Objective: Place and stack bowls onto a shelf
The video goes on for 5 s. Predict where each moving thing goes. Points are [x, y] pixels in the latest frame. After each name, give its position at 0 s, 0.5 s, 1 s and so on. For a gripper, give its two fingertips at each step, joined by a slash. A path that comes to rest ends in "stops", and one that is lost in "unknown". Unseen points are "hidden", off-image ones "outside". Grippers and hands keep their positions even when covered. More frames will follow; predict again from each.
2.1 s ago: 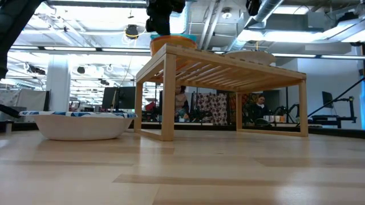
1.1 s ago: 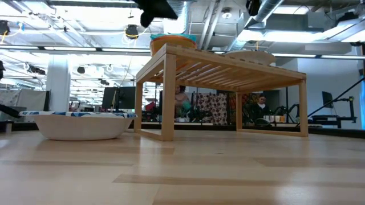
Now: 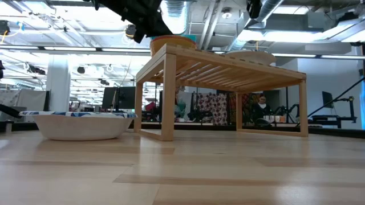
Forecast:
robot's left gripper: [174, 38]/[174, 38] [175, 37]/[175, 37] outside outside outside outside outside outside outside stops
robot's right gripper: outside outside outside outside outside outside outside outside outside [253, 8]/[254, 9] [254, 49]/[255, 49]

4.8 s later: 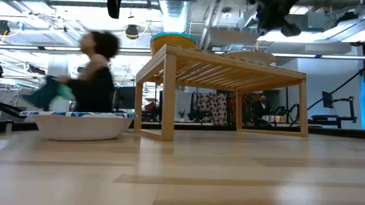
blue-patterned paper bowl: [233, 37] [242, 56] [244, 57] stops
blue-patterned paper bowl: [103, 122] [103, 122] [103, 122] [103, 122] [103, 122] [103, 122] [103, 122] [103, 122] [103, 122] [103, 122] [102, 113]
robot's left gripper: outside outside outside outside outside outside outside [107, 45]/[107, 43] [88, 98]/[86, 96] [92, 119]/[84, 121] [93, 112]/[93, 112]
robot's right gripper: [255, 39]/[255, 39] [260, 54]/[261, 55] [258, 54]/[261, 56] [261, 51]/[271, 58] [279, 22]/[285, 32] outside/[278, 3] outside/[274, 4] outside/[268, 11] [263, 0]/[264, 17] stops

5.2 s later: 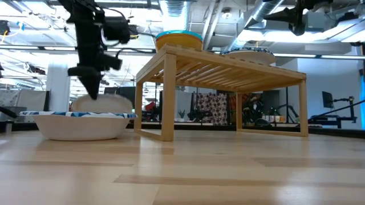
blue-patterned paper bowl: [102, 108] [131, 39] [197, 16] [219, 30] [238, 43] [241, 48] [244, 54] stops
robot's left gripper: [95, 99]/[95, 99] [127, 31]/[127, 31] [187, 9]/[187, 9] [224, 26]/[224, 26] [226, 36]/[226, 36] [226, 33]/[226, 35] outside outside outside outside outside
robot's right gripper: [264, 1]/[264, 18] outside/[263, 15] outside outside outside outside outside outside outside outside outside

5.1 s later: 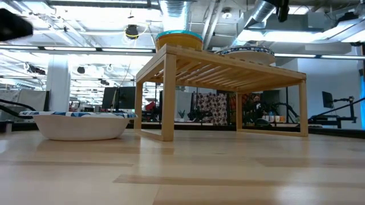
purple plastic bowl: hidden hidden hidden hidden [169, 10] [182, 30] [176, 30] [178, 27] [178, 31] [179, 40] [179, 40]
robot's left gripper: outside outside outside outside [164, 17]/[164, 17] [176, 37]/[176, 37] [171, 37]/[171, 37] [176, 35]/[176, 35] [174, 36]/[175, 34] [175, 34]/[177, 29] [186, 20]/[187, 16]
robot's right gripper: outside outside outside/[253, 3] outside/[253, 5] outside/[254, 8] outside/[255, 12] outside/[255, 14] outside/[255, 14] outside/[255, 14] outside/[255, 14] [256, 1]/[257, 18]

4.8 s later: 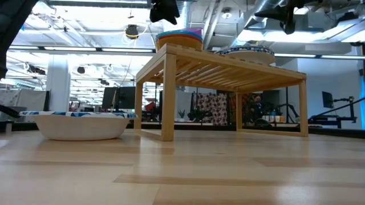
blue-patterned paper bowl: [79, 125] [79, 125] [79, 125] [79, 125] [79, 125] [79, 125] [79, 125] [79, 125] [80, 118] [84, 79] [89, 41]
robot's left gripper: [177, 23]/[179, 17] [192, 9]/[192, 9] [192, 19]/[192, 19] [187, 27]/[187, 27] [187, 36]/[187, 36] [185, 18]/[185, 18] outside [136, 8]/[136, 7] [75, 62]/[57, 45] [51, 125]/[29, 125] [30, 93]/[28, 93]
robot's right gripper: outside/[255, 15] [256, 2]/[257, 18] [255, 3]/[256, 20] [250, 11]/[252, 27] [249, 12]/[251, 27] [249, 9]/[251, 25] outside/[248, 7] stops

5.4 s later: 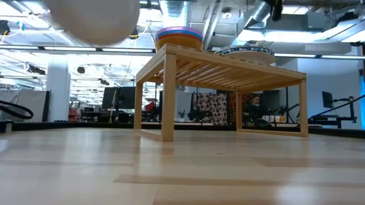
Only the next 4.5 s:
blue-patterned paper bowl: [92, 10] [141, 19] [190, 28] [239, 38] [242, 48] [244, 52] stops
robot's left gripper: outside outside [208, 20]/[208, 20] [221, 40]/[221, 40] [223, 39]/[220, 41] [204, 14]/[202, 11] outside outside outside outside

